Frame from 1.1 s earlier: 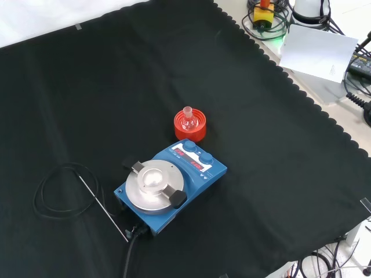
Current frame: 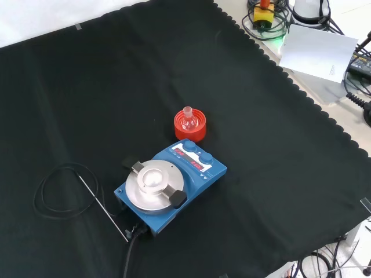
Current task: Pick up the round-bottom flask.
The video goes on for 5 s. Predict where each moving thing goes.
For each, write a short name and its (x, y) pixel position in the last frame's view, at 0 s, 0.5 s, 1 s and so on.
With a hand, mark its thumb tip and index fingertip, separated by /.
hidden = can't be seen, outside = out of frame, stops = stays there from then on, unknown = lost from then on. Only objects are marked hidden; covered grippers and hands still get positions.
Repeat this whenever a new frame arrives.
white five-fingered robot hand: outside outside (176, 37)/(145, 32) (176, 68)/(146, 64) (184, 80)/(153, 78) (192, 92)/(160, 92) (197, 98)/(167, 100) (201, 103)/(172, 106) (199, 107)/(171, 110) (197, 111)/(171, 113) (198, 112)/(172, 114)

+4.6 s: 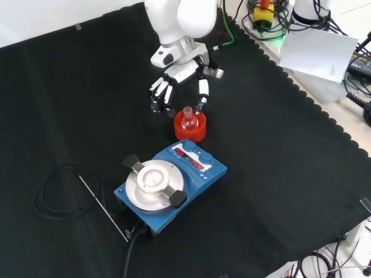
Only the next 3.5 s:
clear glass round-bottom flask: (189, 120) (189, 120) (189, 120) (189, 120) (189, 120) (188, 120) (183, 114) (182, 105)
white five-fingered robot hand: (197, 112)/(171, 114) (198, 112)/(173, 114) (198, 112)/(174, 114) (197, 112)/(175, 114) (196, 113)/(177, 114) (195, 114)/(179, 114) (193, 109)/(176, 108) (192, 100)/(174, 98)

